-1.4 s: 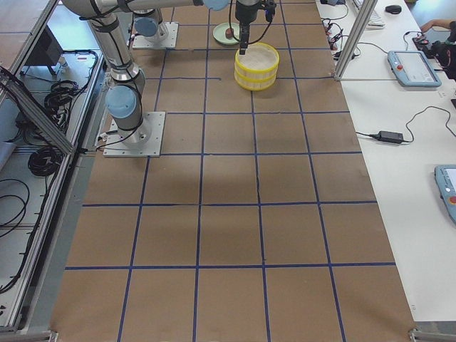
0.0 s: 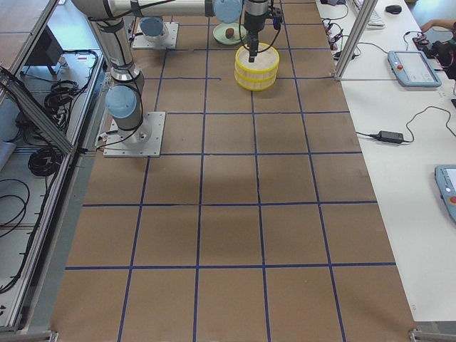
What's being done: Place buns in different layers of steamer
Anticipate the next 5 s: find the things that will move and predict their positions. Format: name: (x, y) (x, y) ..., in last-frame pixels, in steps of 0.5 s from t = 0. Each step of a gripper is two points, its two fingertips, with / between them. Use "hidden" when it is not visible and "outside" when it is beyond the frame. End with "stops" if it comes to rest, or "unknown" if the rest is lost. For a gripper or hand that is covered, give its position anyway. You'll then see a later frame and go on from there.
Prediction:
yellow upper steamer layer: (256, 61) (256, 61) (256, 61) (256, 61) (258, 60) (261, 58) (263, 60) (265, 70) (263, 72) (263, 67) (264, 61)
black robot gripper: (252, 62)/(252, 58) (268, 72)/(267, 68) (268, 79)/(267, 74) (265, 79)/(265, 75) (265, 77)/(265, 74) (266, 75)/(266, 72) (268, 76)/(268, 74) (271, 86)/(271, 83) (269, 89)/(269, 86) (268, 83)/(268, 81) (267, 77)/(267, 75)

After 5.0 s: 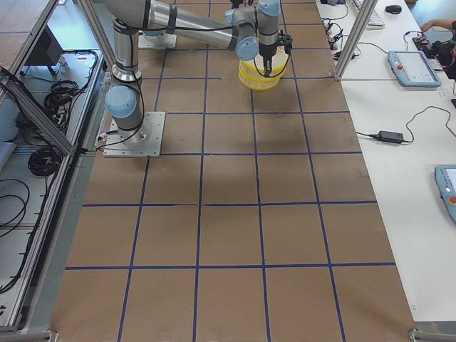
black robot gripper: (267, 77)/(267, 74) (264, 77)/(264, 74) (263, 77)/(263, 74) (262, 76)/(262, 74) (261, 77)/(261, 74) (263, 80)/(263, 77) (265, 84)/(265, 80) (266, 86)/(266, 81) (265, 80)/(265, 75) (259, 69)/(259, 65) (254, 58)/(254, 54)

